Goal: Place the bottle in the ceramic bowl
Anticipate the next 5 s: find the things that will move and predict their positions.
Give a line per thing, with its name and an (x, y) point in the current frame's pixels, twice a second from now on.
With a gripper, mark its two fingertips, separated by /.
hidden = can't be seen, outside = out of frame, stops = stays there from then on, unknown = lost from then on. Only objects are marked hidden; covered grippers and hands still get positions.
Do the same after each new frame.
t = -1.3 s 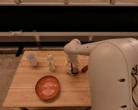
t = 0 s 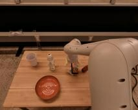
clear bottle with white label: (51, 62) (51, 62) (51, 62) (51, 62) (51, 62) (51, 62) (52, 62) (52, 62) (53, 61) (53, 64) (53, 72)
robot's right gripper: (66, 66)/(79, 64) (66, 66)/(79, 64) (65, 66)/(78, 63) (57, 66)/(71, 61) (50, 65)/(63, 59) (45, 64)/(58, 58) (45, 62)/(57, 57) (49, 61)/(54, 59) (52, 59)/(53, 59) (54, 62)/(55, 62) (53, 70)/(53, 69)

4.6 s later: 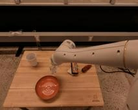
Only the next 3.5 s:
clear bottle with white label: (53, 65) (53, 73) (52, 81) (49, 86) (48, 85) (47, 86) (47, 87) (48, 85)
robot's right gripper: (53, 64)/(54, 64) (53, 71)/(54, 70) (51, 78)/(52, 77) (44, 88)/(51, 79) (40, 89)/(50, 76) (41, 89)/(50, 74) (42, 86)/(51, 72) (43, 78)/(54, 67)

